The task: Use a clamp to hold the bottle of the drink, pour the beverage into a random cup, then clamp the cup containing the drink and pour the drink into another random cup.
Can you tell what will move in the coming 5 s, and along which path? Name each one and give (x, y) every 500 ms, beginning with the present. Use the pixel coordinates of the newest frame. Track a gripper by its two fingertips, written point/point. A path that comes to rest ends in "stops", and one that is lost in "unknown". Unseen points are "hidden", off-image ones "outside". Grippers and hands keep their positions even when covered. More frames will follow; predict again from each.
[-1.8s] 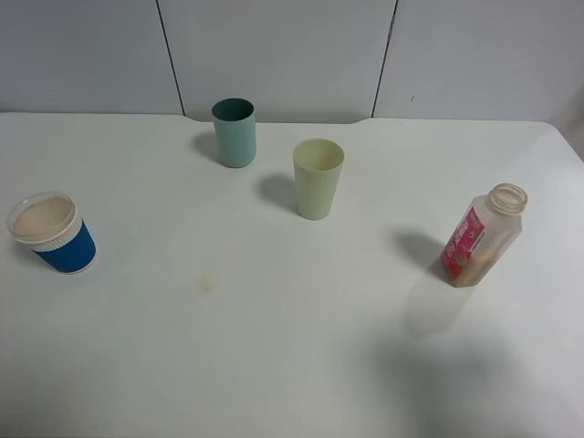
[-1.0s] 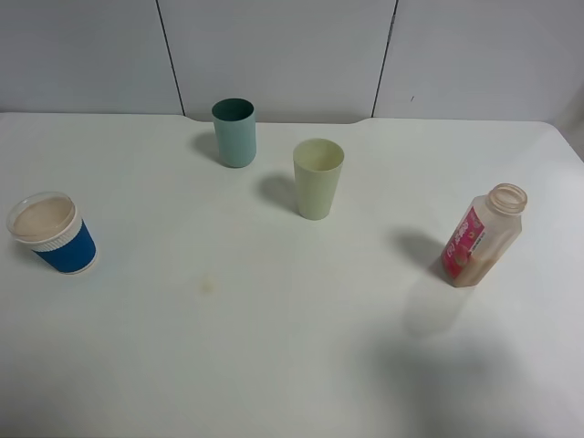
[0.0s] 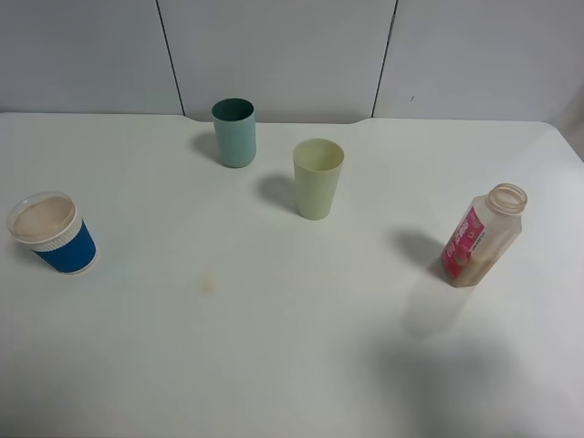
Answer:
black robot gripper: outside outside outside (572, 319)/(573, 315) outside (513, 272)/(513, 256) (504, 278)/(504, 263) (494, 256)/(498, 241) (490, 258)/(494, 243) (470, 277)/(482, 260) (451, 293)/(472, 276)

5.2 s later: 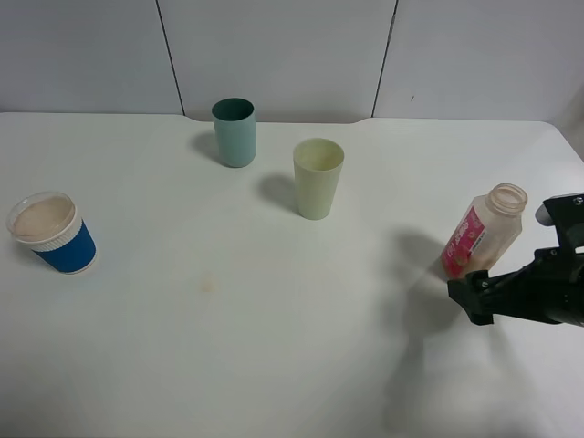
black robot gripper: (449, 291)/(471, 275) (456, 292)/(477, 275) (463, 293)/(482, 275) (465, 287)/(487, 269) (464, 276)/(491, 259) (464, 265)/(495, 248) (466, 249)/(497, 237) (456, 249)/(490, 236) (443, 251)/(481, 237) (430, 254)/(473, 237) (424, 251)/(469, 235)

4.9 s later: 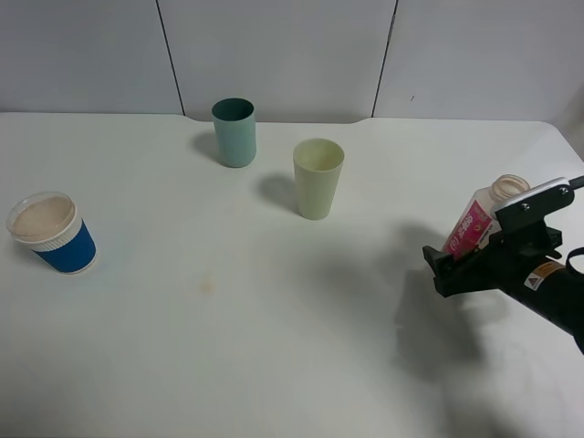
drink bottle with pink label: (484, 227) (483, 224) (478, 217) (466, 213) (467, 212) (478, 197) (494, 177) (503, 168) (503, 142) (479, 111) (448, 100)
black robot gripper: (424, 252)/(469, 235) (424, 247)/(467, 231) (420, 239)/(462, 225) (429, 240)/(466, 227) (433, 239)/(469, 227) (440, 225)/(474, 212) (449, 204)/(485, 193) (456, 198)/(492, 185) (458, 180)/(493, 165) (441, 149)/(474, 134) (423, 140)/(450, 122)

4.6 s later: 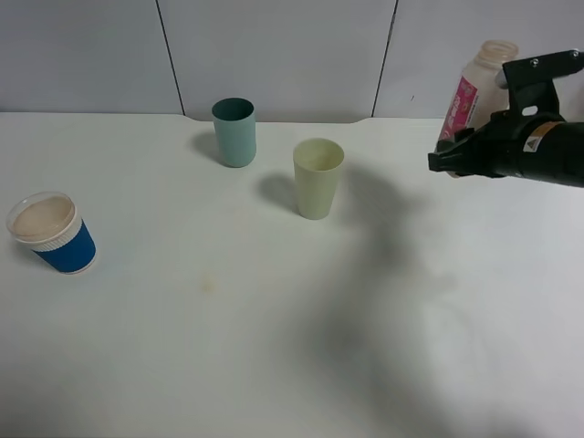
drink bottle with pink label: (475, 107) (445, 99) (414, 91) (395, 89) (383, 94) (371, 113) (368, 119) (368, 118) (366, 113) stops
black robot gripper: (439, 145)/(471, 130) (420, 139)/(448, 121) (402, 133)/(424, 112) (390, 131)/(411, 109) (377, 134)/(400, 112) (367, 150)/(389, 128) (369, 154)/(388, 130) (373, 152)/(388, 127) (375, 145)/(386, 120) stops

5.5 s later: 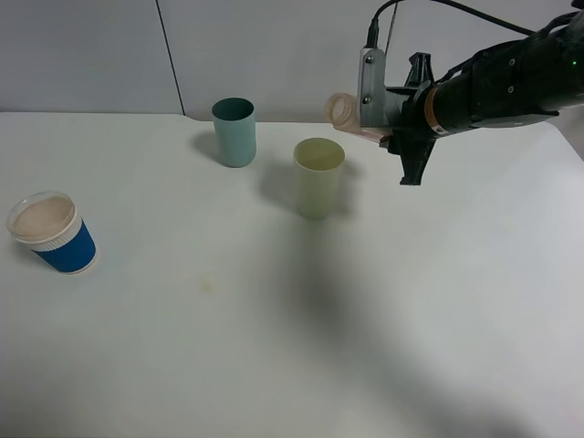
drink bottle with pink label: (366, 115) (362, 114) (357, 113) (355, 112) (357, 112) (360, 113) (360, 114) (360, 114) (359, 108) stops
black robot gripper: (381, 143)/(387, 116) (378, 141)/(383, 113) (376, 140)/(378, 110) (374, 139)/(376, 108) (379, 138)/(378, 108) (384, 137)/(380, 107) (385, 136)/(380, 106) (388, 134)/(380, 105) (389, 129)/(379, 99) stops

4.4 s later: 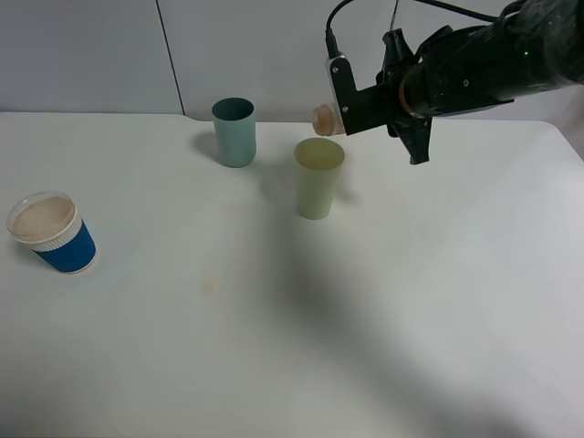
black robot gripper: (387, 127)/(377, 97) (390, 126)/(378, 97) (393, 126)/(380, 97) (394, 126)/(381, 97) (398, 124)/(382, 95) (398, 123)/(382, 95) (392, 123)/(375, 95) (392, 122)/(374, 93) (397, 118)/(377, 91) (395, 115)/(374, 89) (393, 114)/(370, 88)

